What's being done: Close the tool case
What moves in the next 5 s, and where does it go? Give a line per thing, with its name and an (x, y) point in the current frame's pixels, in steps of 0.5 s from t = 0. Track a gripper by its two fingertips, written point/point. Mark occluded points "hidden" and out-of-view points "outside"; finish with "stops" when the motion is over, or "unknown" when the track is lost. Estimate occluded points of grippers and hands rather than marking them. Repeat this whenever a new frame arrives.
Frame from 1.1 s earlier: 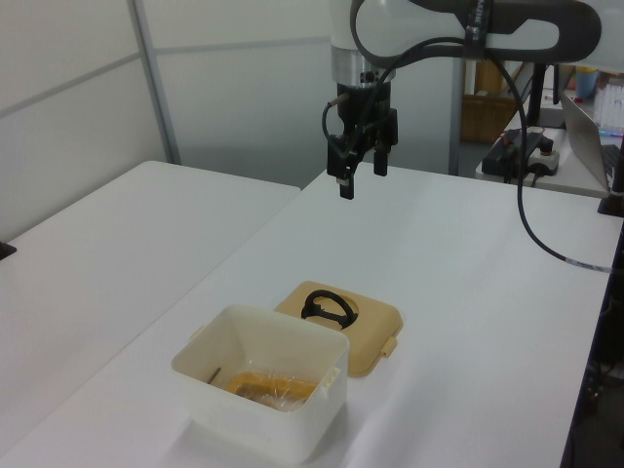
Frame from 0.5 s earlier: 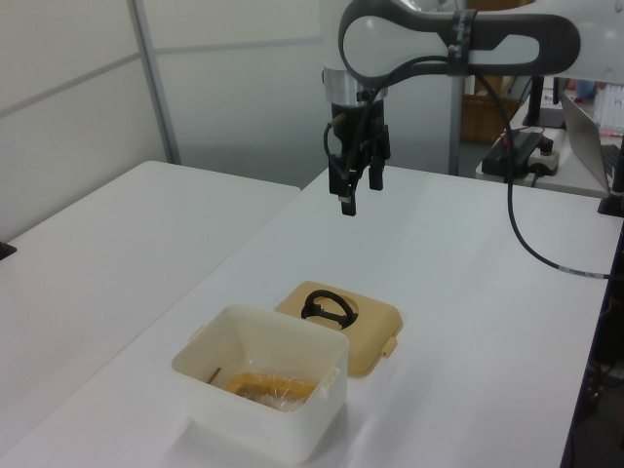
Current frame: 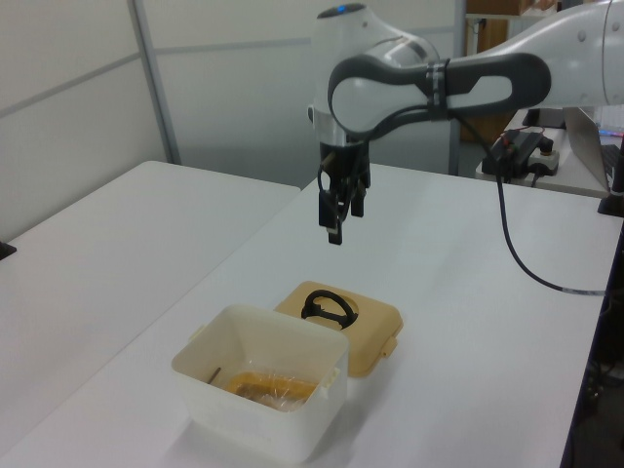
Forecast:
tan case lid with black handle: (335, 328) (335, 328) (335, 328) (335, 328) (336, 320) (339, 300) (333, 284) (315, 285) (285, 324) (276, 334) (265, 340)
gripper: (356, 217)/(336, 242) (356, 250)/(336, 276) (344, 276)/(327, 302) (334, 293)/(325, 308) (325, 300)/(323, 303) (327, 281)/(325, 284) (339, 240)/(337, 243) (311, 247)/(308, 250) (282, 278)/(278, 282) (270, 289)/(266, 292) (260, 294)/(256, 298)

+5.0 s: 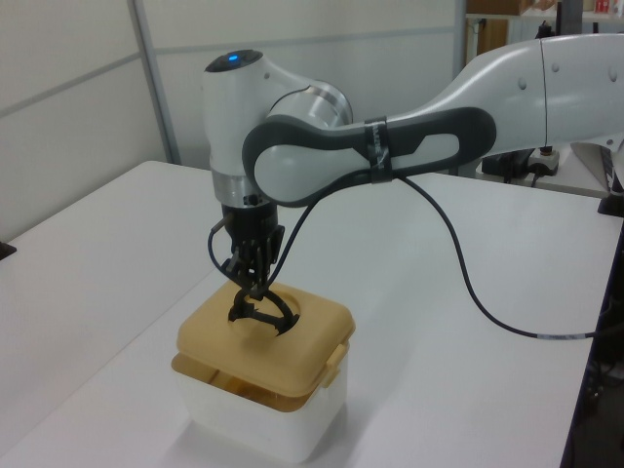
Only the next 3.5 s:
tan case lid with black handle: (266, 339) (254, 353) stops
gripper: (261, 292)/(257, 296) (248, 309)/(244, 313) (243, 313)/(239, 317) (249, 307)/(239, 318) (270, 282)/(247, 312) (310, 220)/(279, 251) (352, 195)/(319, 223) (365, 194)/(332, 221)

